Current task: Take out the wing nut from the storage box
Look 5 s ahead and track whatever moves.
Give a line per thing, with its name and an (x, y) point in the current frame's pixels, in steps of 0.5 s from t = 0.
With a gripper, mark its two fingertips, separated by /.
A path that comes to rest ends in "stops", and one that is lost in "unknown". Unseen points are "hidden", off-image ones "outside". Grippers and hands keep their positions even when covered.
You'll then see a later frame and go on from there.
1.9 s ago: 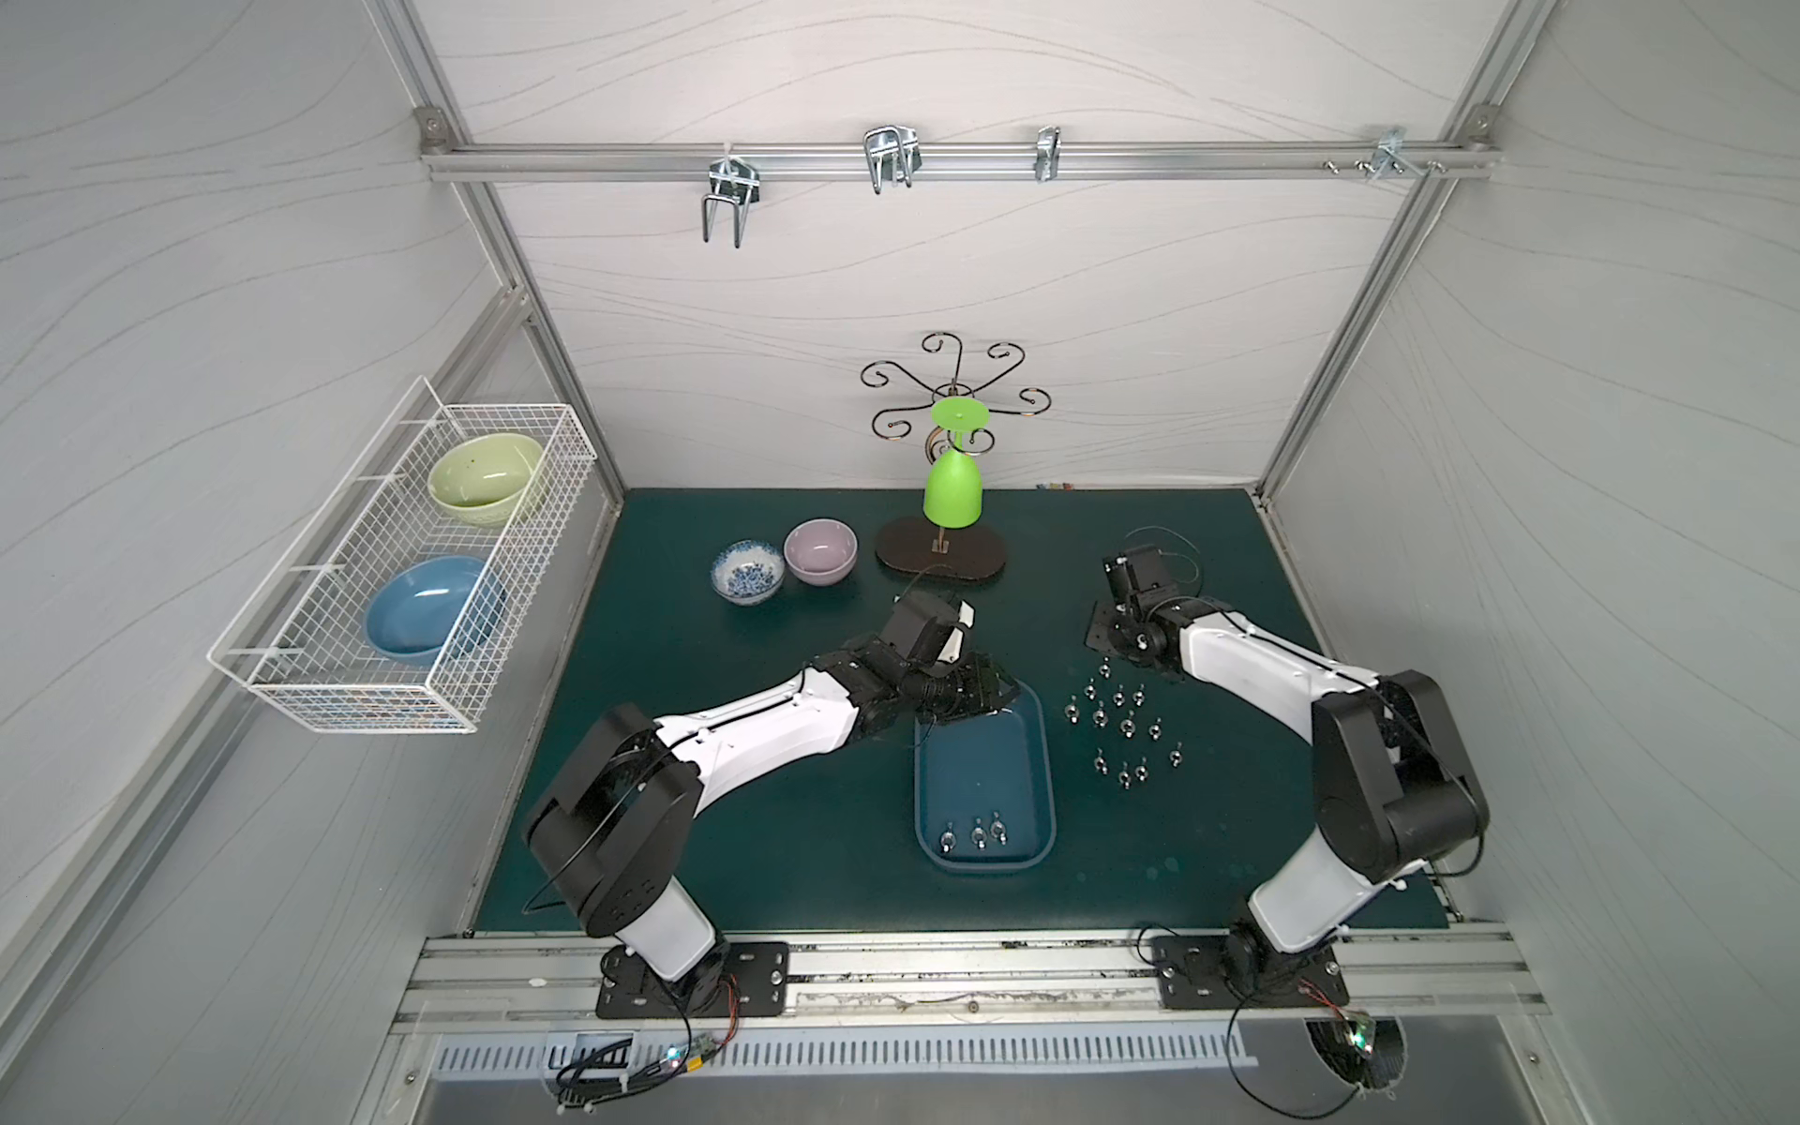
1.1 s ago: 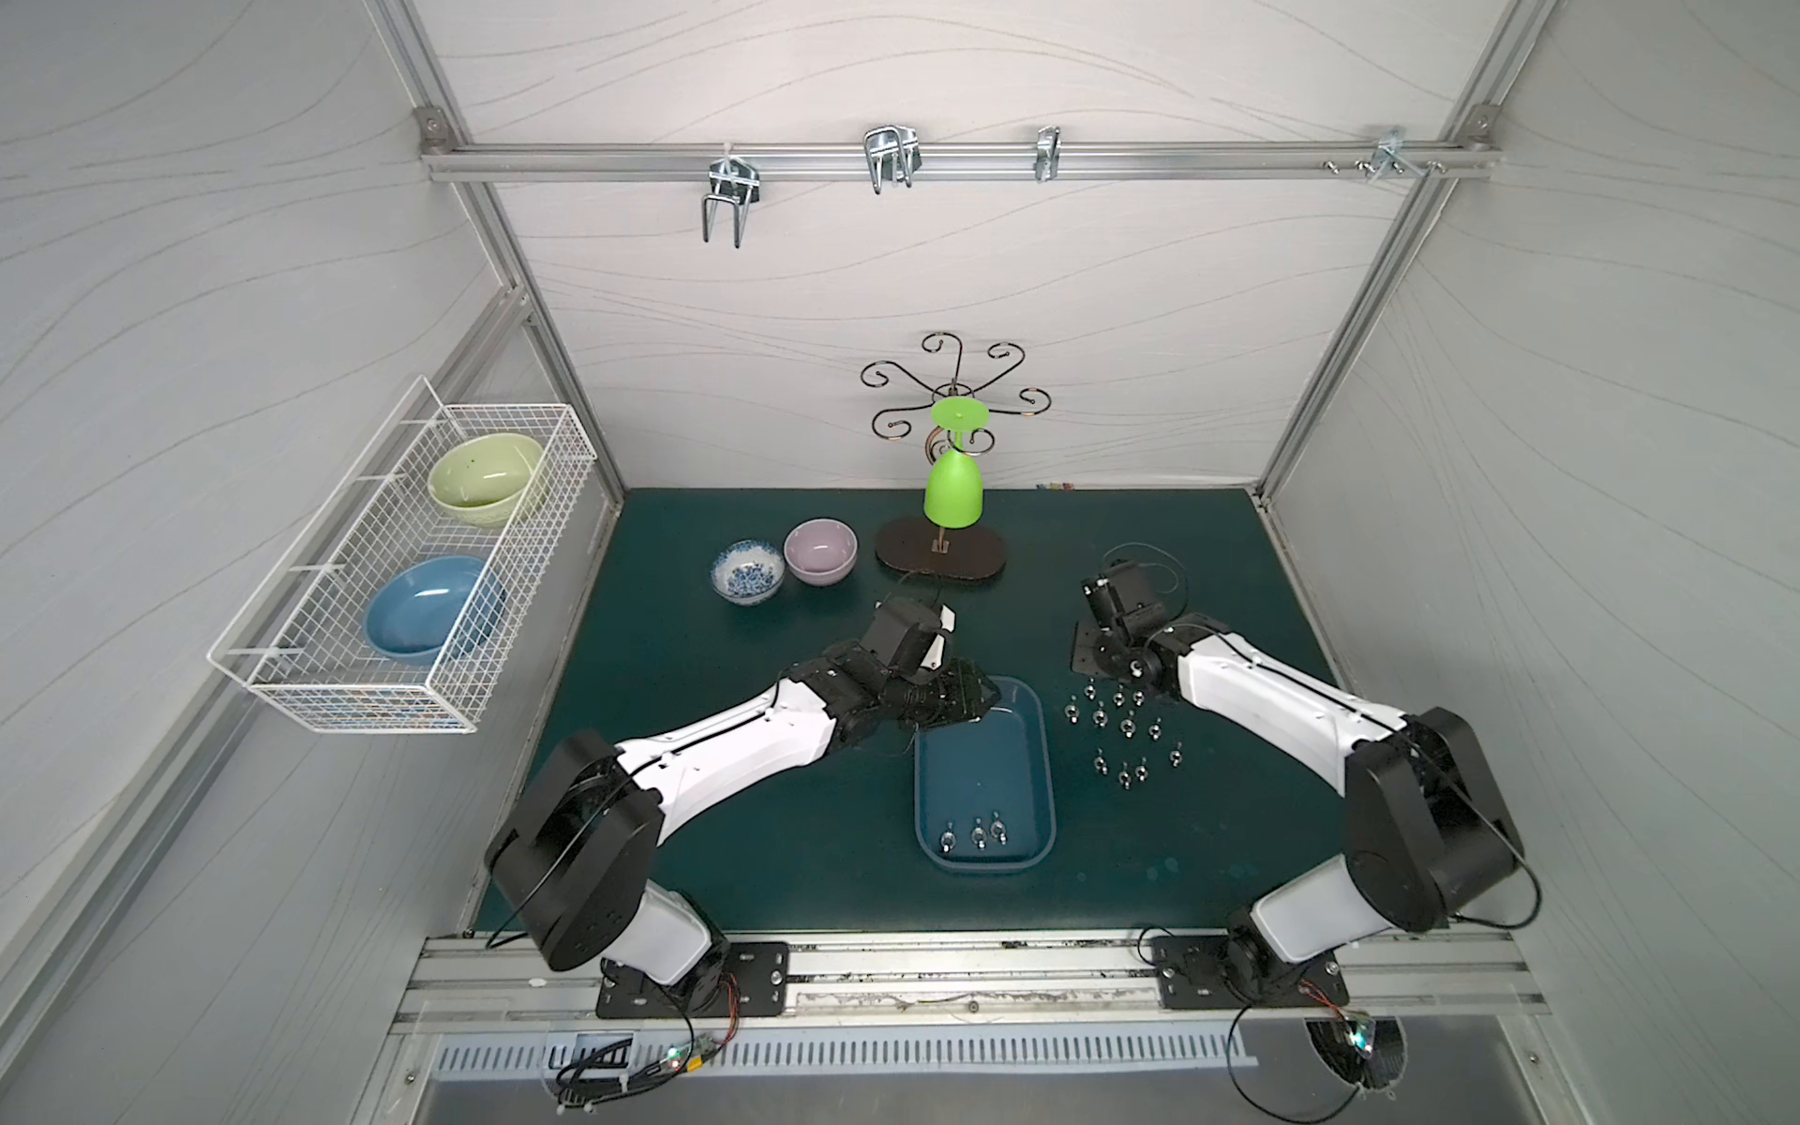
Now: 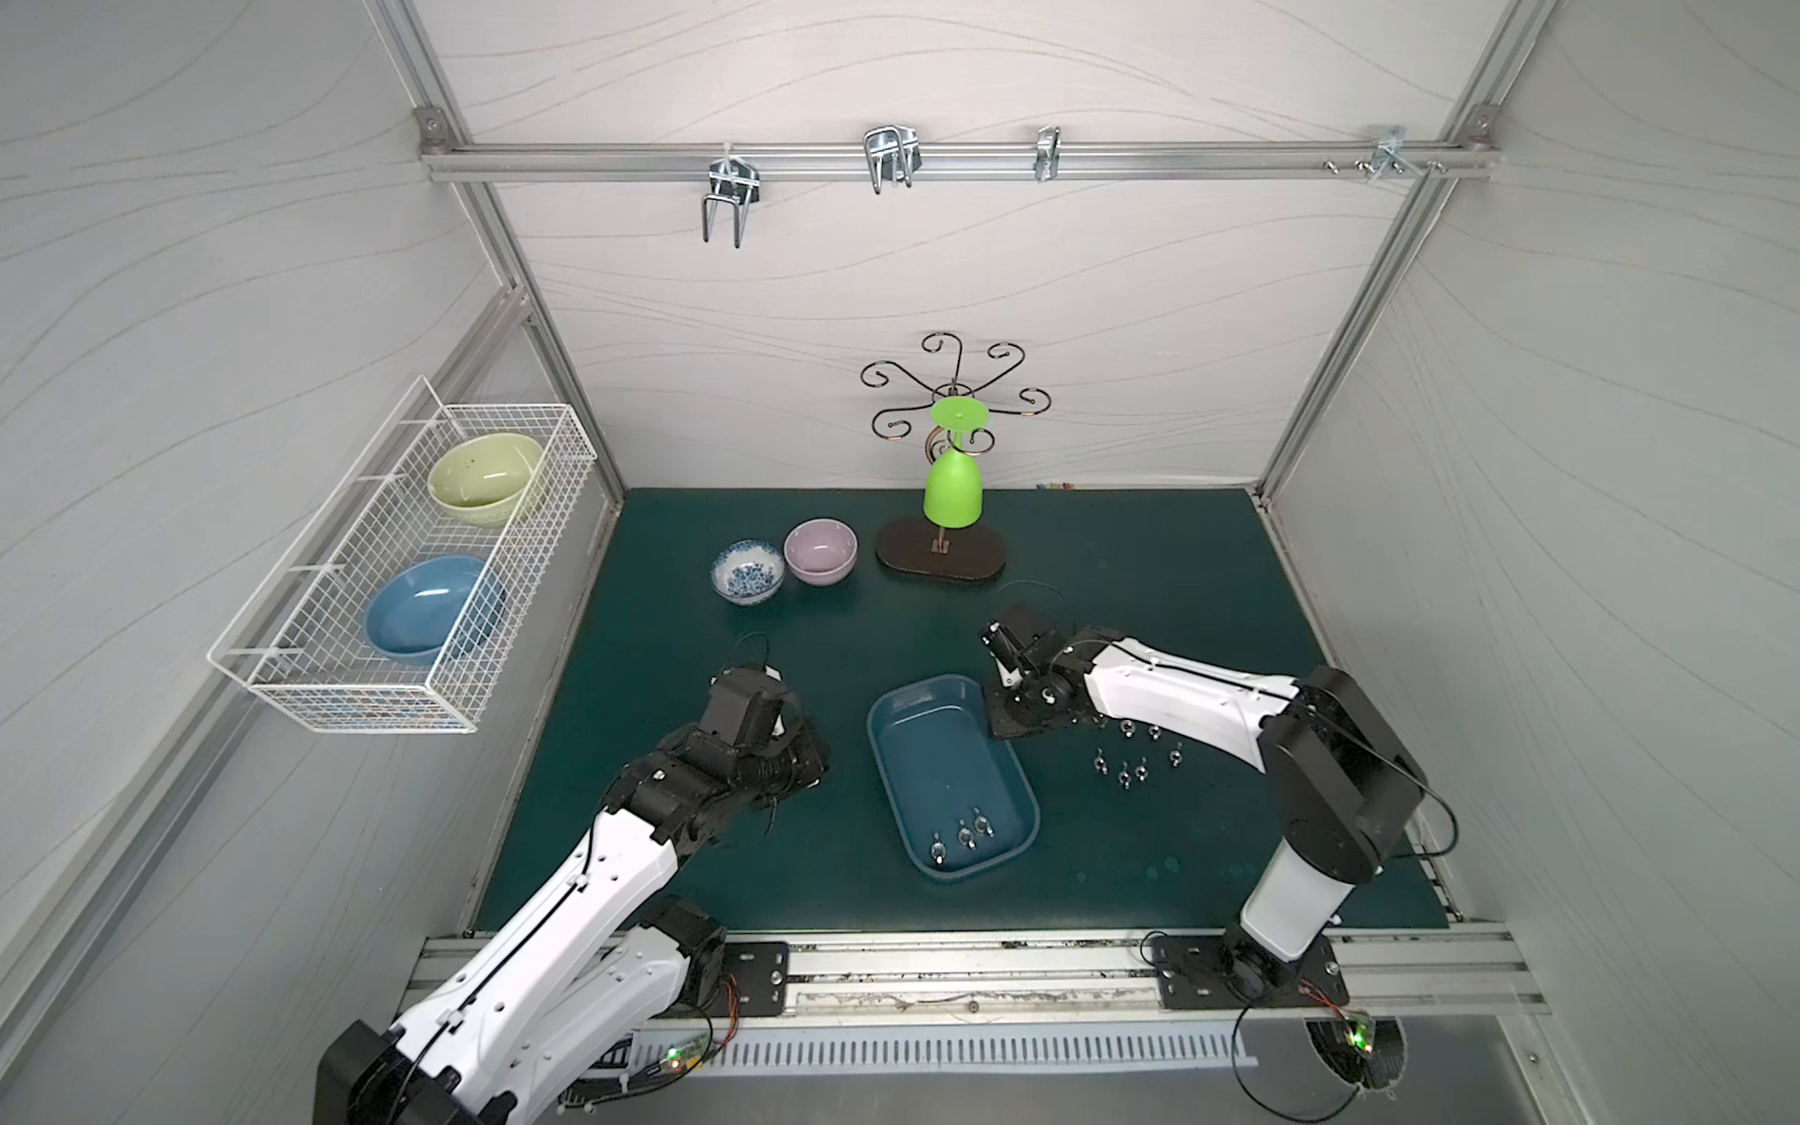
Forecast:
blue storage box: (951, 776) (923, 784) (903, 788) (902, 777) (901, 765) (900, 753) (899, 747) (899, 743) (909, 748) (924, 753) (934, 757)
metal wing nut: (937, 847) (930, 855) (925, 858) hidden hidden hidden hidden hidden hidden (959, 715) (959, 712)
metal wing nut: (965, 832) (952, 834) (942, 833) (944, 817) (947, 796) (950, 775) hidden hidden hidden (933, 715) (931, 717)
metal wing nut: (984, 824) (968, 822) (956, 820) (957, 805) (958, 783) (959, 761) hidden hidden (931, 703) (916, 717) (914, 720)
left gripper: (813, 782)/(824, 757) (818, 761)/(829, 737) (827, 728)/(838, 707) (846, 692)/(857, 673) (864, 673)/(875, 655) (882, 654)/(894, 636) (869, 662)/(879, 645) (850, 684)/(858, 667) (844, 731)/(852, 713) (848, 767)/(857, 746) (844, 776)/(853, 753)
right gripper: (990, 720)/(998, 737) (953, 757)/(968, 777) (917, 860)/(947, 882) (913, 952)/(955, 976) (926, 917)/(962, 943) (940, 882)/(969, 909) (946, 855)/(973, 882) (954, 825)/(978, 850) (971, 780)/(988, 803) (983, 748)/(997, 768) (963, 728)/(976, 746)

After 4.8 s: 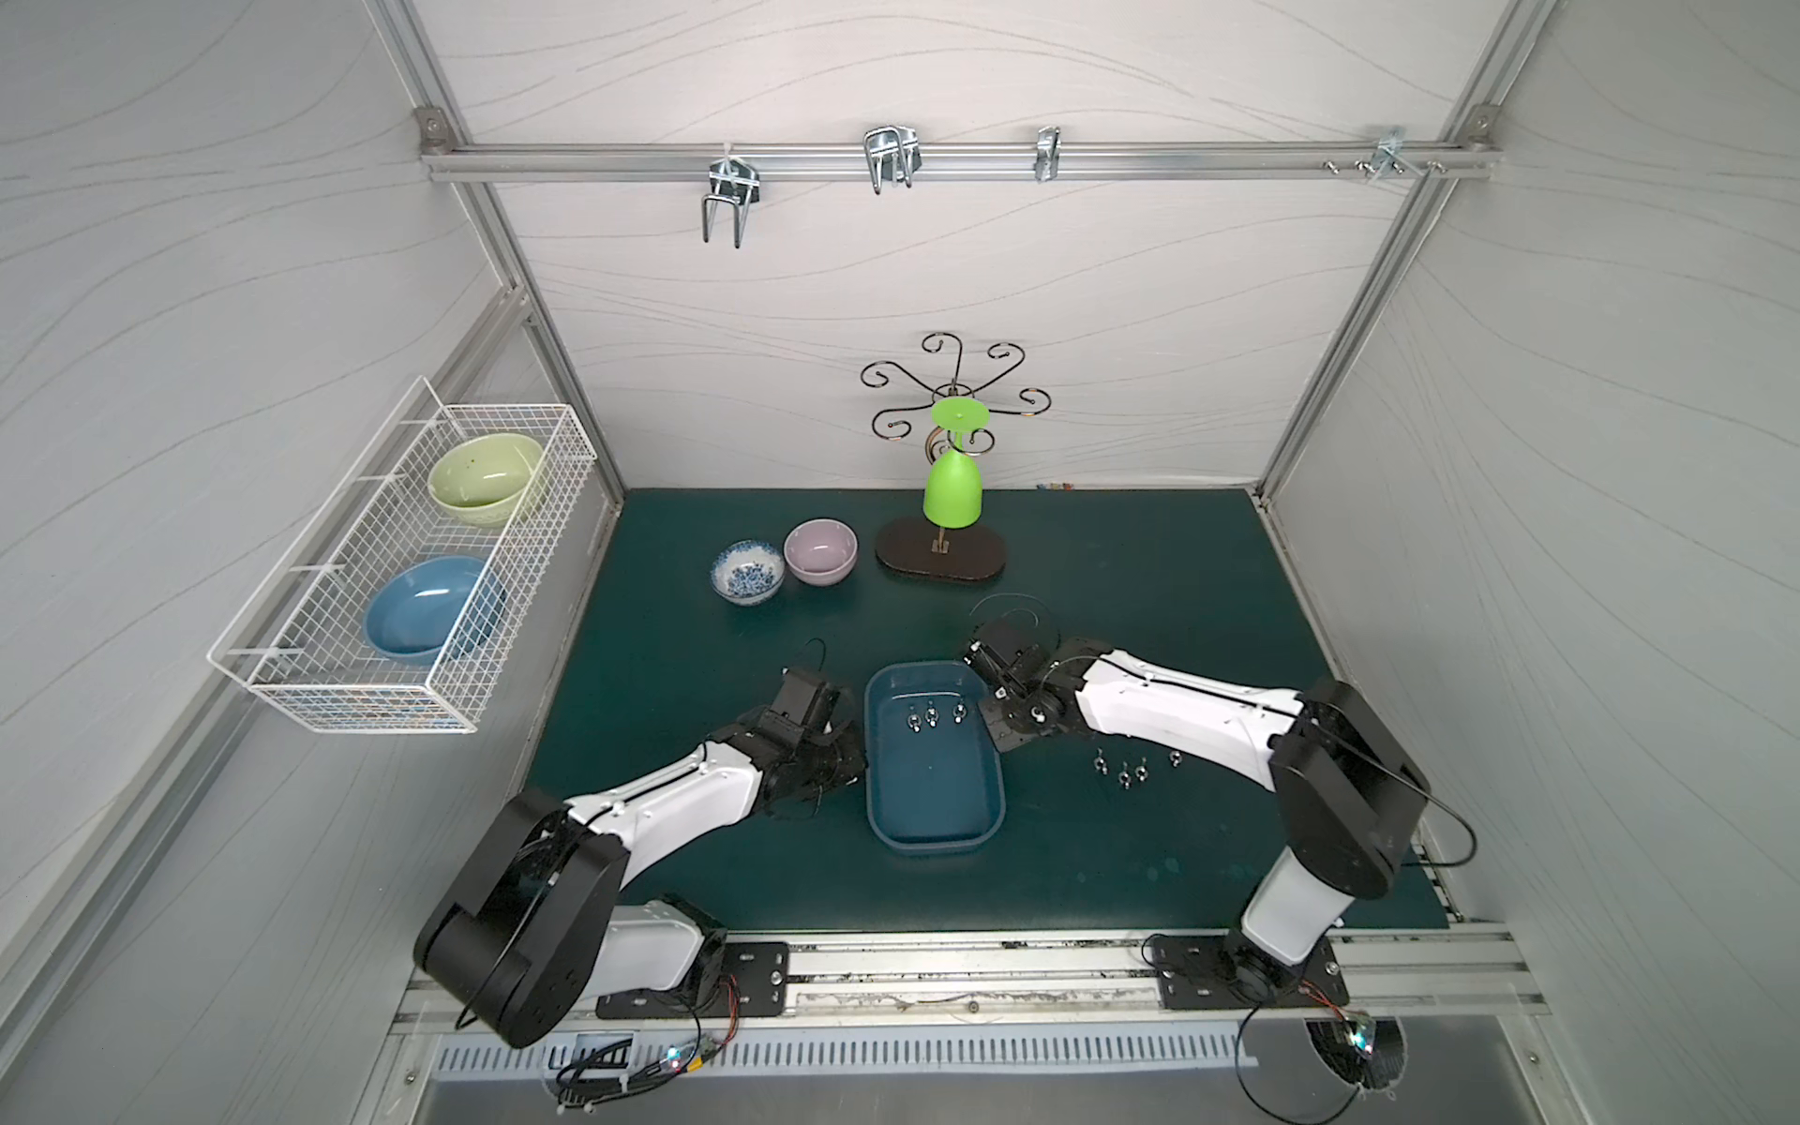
metal wing nut: (931, 717) hidden hidden hidden hidden hidden hidden hidden hidden (1046, 695) hidden
left gripper: (855, 779)/(863, 757) (827, 772)/(838, 747) (821, 766)/(832, 742) (821, 762)/(832, 740) (822, 762)/(834, 740) (825, 762)/(836, 740) (849, 758)/(860, 735) (934, 742)/(942, 717) (948, 742)/(956, 720) (948, 742)/(956, 720) (915, 744)/(924, 722)
right gripper: (990, 731)/(1004, 751) (922, 724)/(934, 739) (913, 721)/(924, 732) (916, 720)/(927, 727) (914, 720)/(925, 726) (912, 724)/(923, 731) (931, 720)/(942, 728) (1015, 678)/(1027, 686) (1021, 697)/(1032, 703) (1019, 695)/(1034, 703) (979, 702)/(995, 713)

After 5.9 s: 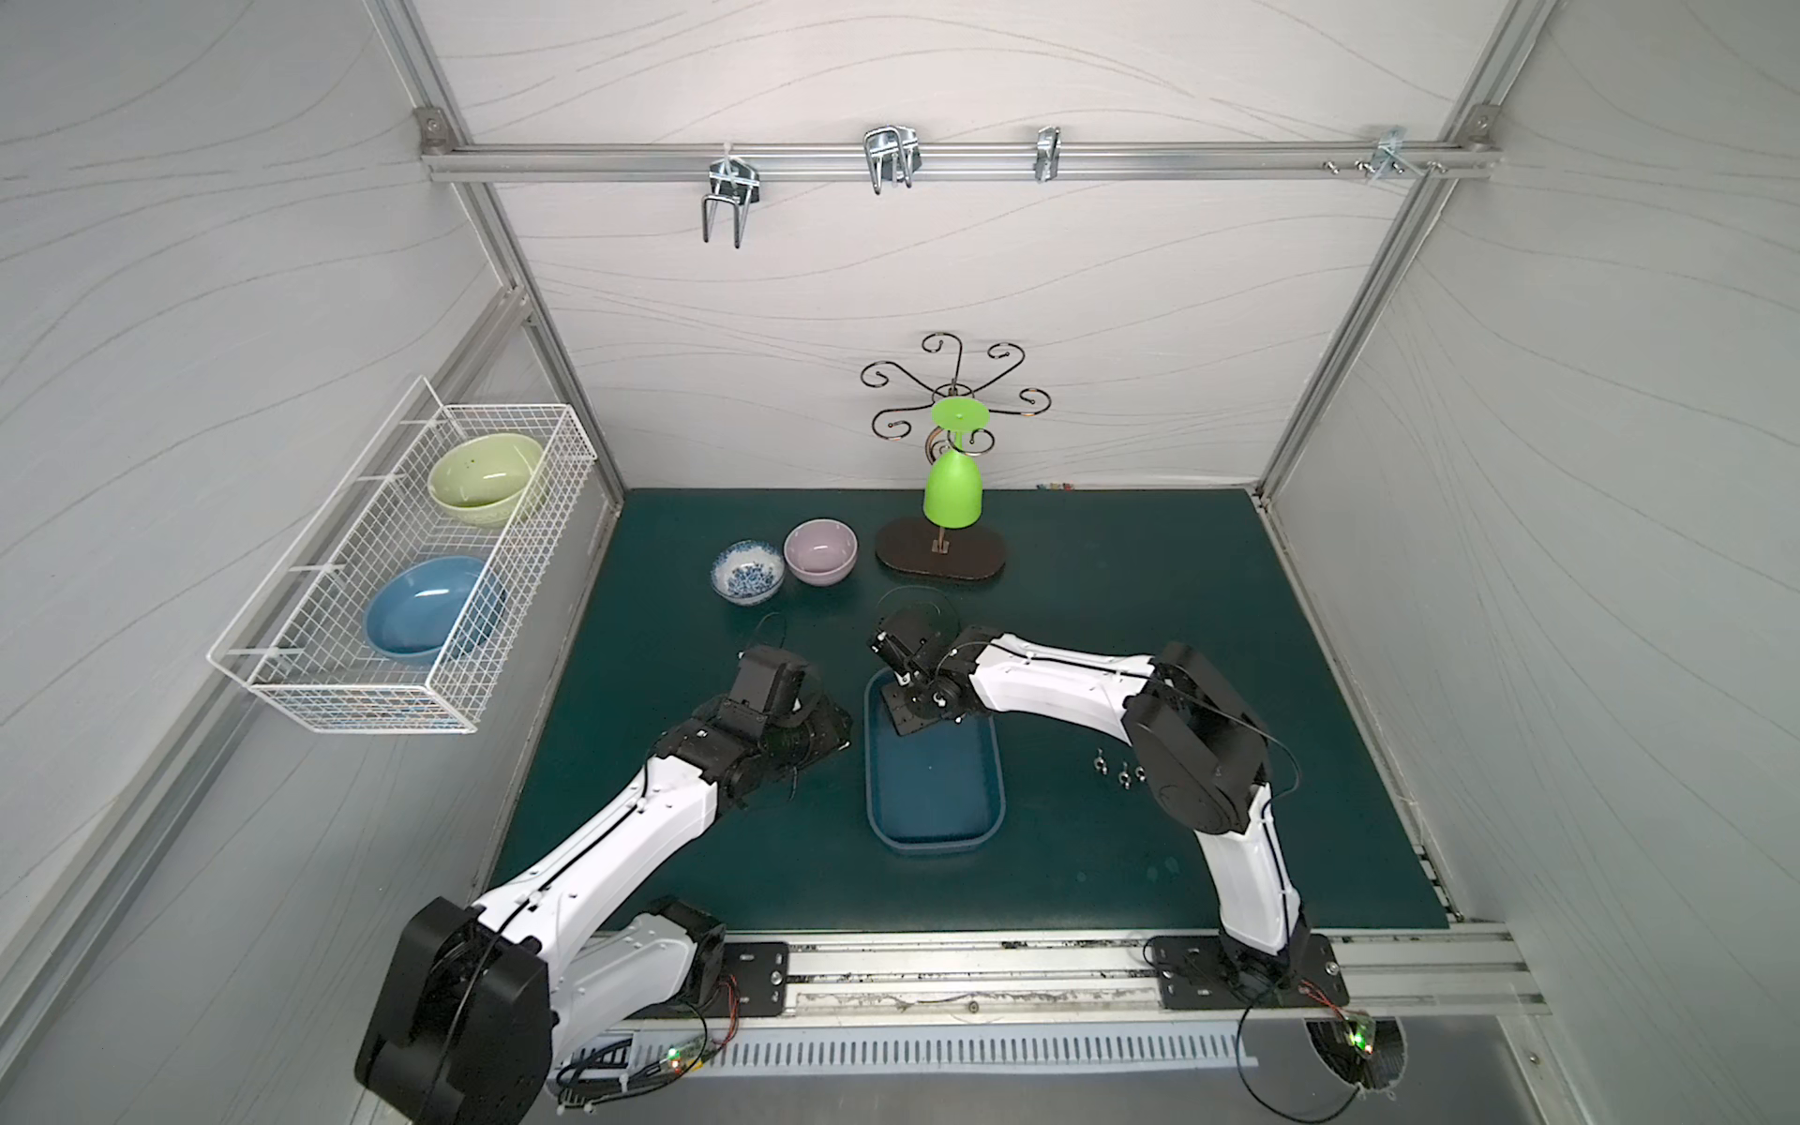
left gripper: (841, 748)/(852, 726) (841, 748)/(852, 726) (842, 748)/(853, 725) (863, 747)/(874, 724) (927, 753)/(938, 731) (951, 756)/(963, 733) (953, 754)/(965, 731) (931, 755)/(942, 730) (849, 740)/(858, 717) (826, 803)/(837, 781) (848, 825)/(859, 805)
right gripper: (892, 720)/(906, 734) (895, 724)/(906, 732) (901, 732)/(912, 738) (944, 744)/(955, 752) (1029, 751)/(1041, 759) (1039, 769)/(1051, 777) (1041, 771)/(1057, 779) (1026, 755)/(1043, 766) (956, 742)/(973, 754) (943, 753)/(960, 764) (942, 744)/(959, 755)

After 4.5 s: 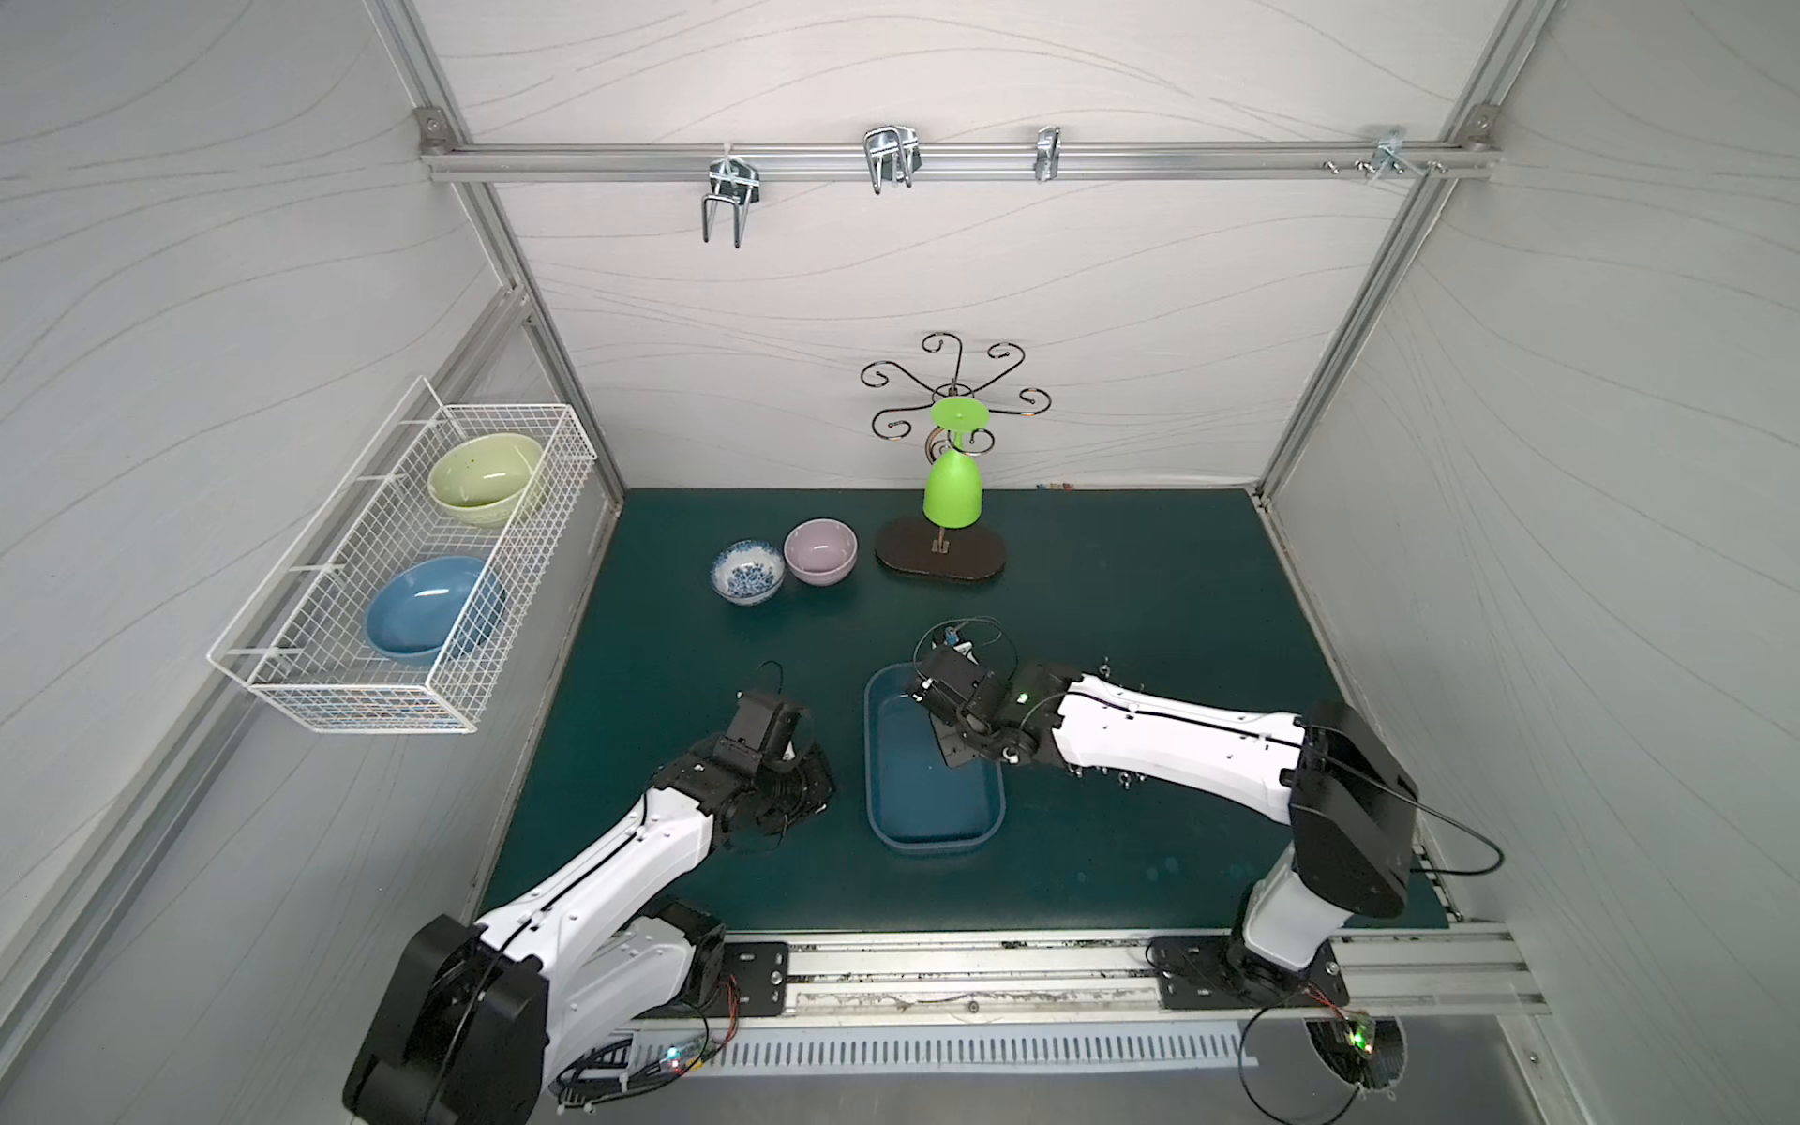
left gripper: (824, 807)/(835, 785) (850, 825)/(861, 806) (866, 825)/(877, 805) (867, 822)/(879, 802) (861, 823)/(872, 804) (859, 821)/(870, 802) (861, 817)/(872, 797) (861, 813)/(872, 793) (873, 784)/(885, 763) (901, 729)/(912, 704) (921, 726)/(933, 703)
right gripper: (942, 754)/(959, 765) (941, 743)/(958, 754) (931, 731)/(948, 742) (922, 722)/(939, 730) (922, 719)/(939, 727) (925, 716)/(939, 723) (928, 714)/(939, 720) (931, 720)/(942, 727) (958, 704)/(969, 712) (1009, 658)/(1020, 664) (1031, 663)/(1042, 671)

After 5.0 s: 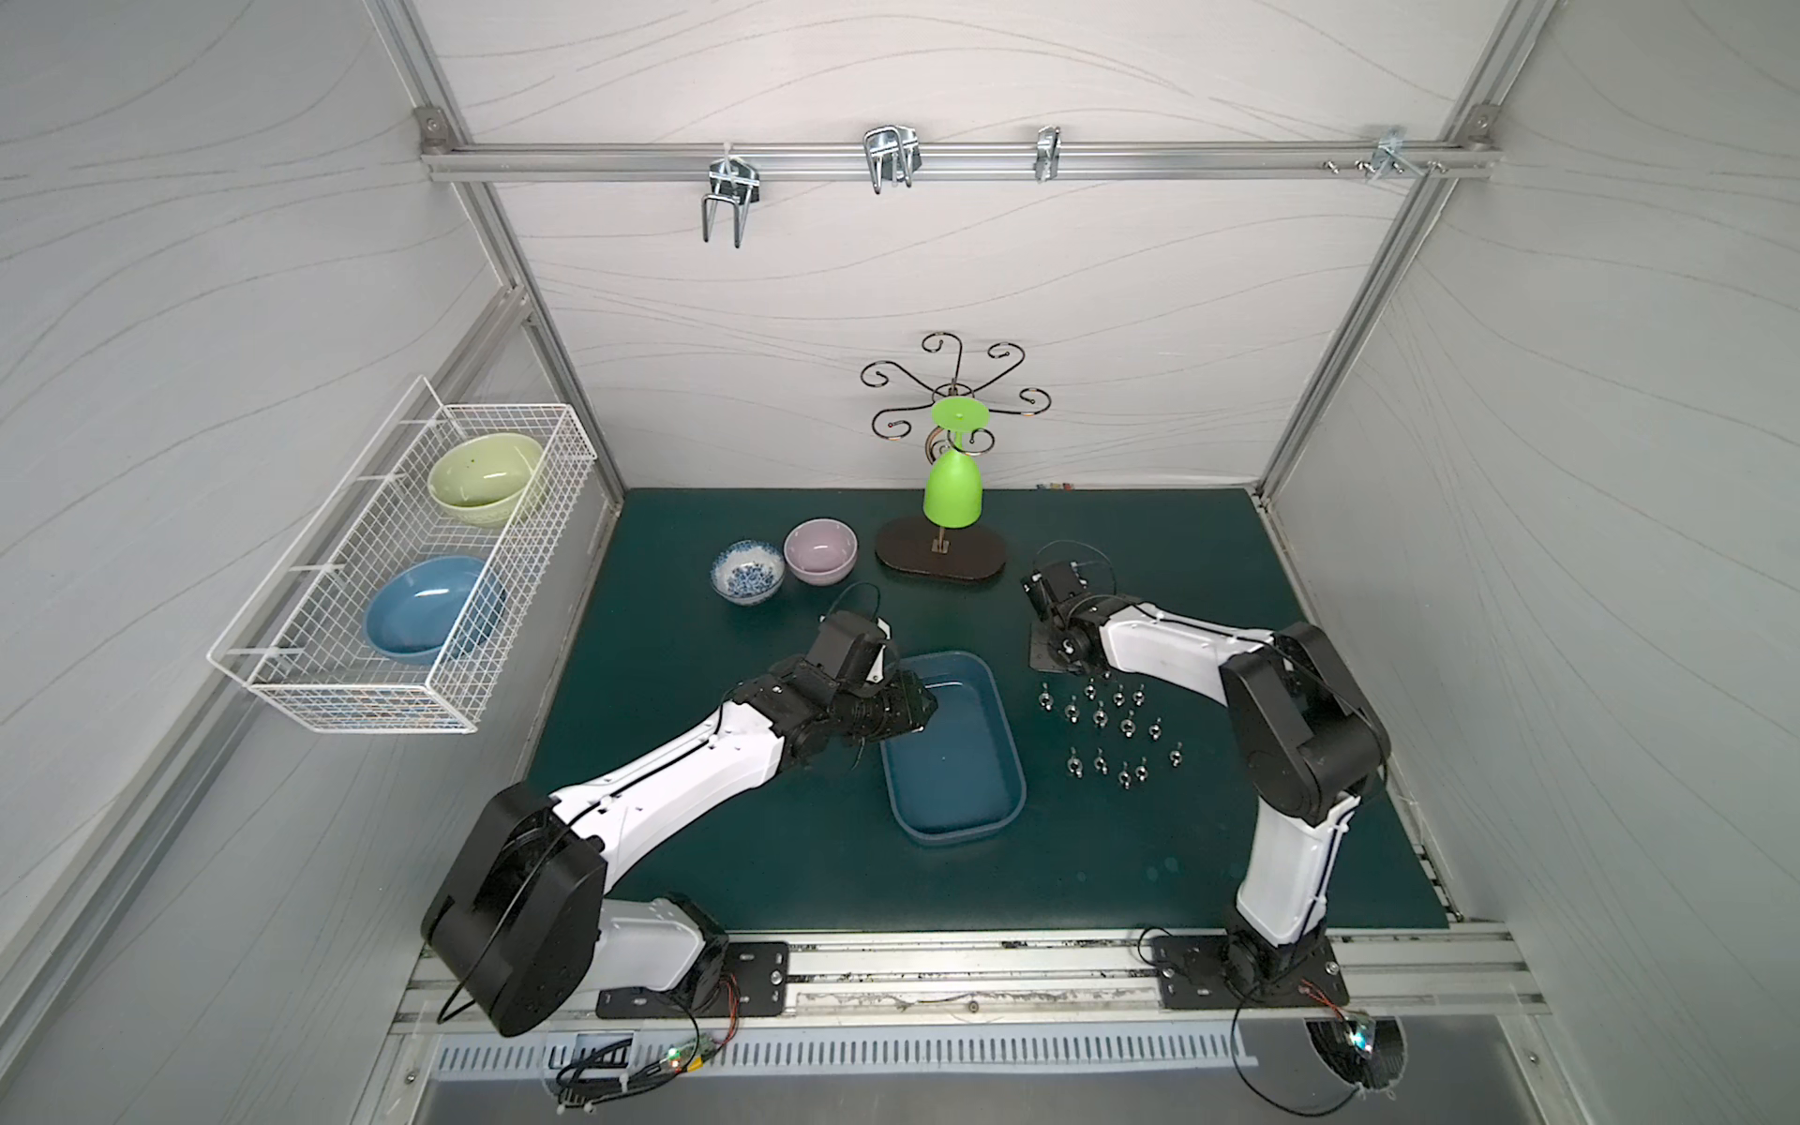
left gripper: (922, 726)/(934, 703) (925, 726)/(936, 703) (922, 731)/(934, 709) (922, 731)/(934, 709) (910, 721)/(919, 696) (904, 719)/(912, 694) (900, 640)/(910, 620) (856, 613)/(867, 591) (778, 678)/(791, 647) (754, 688)/(767, 664) (751, 689)/(762, 667)
right gripper: (1032, 664)/(1043, 672) (1034, 673)/(1046, 679) (1034, 682)/(1049, 690) (1036, 675)/(1053, 684) (1046, 664)/(1063, 674) (1059, 673)/(1076, 683) (1066, 610)/(1077, 629) (1092, 599)/(1099, 627) (1130, 663)/(1137, 691) (1128, 654)/(1134, 682) (1124, 647)/(1129, 675)

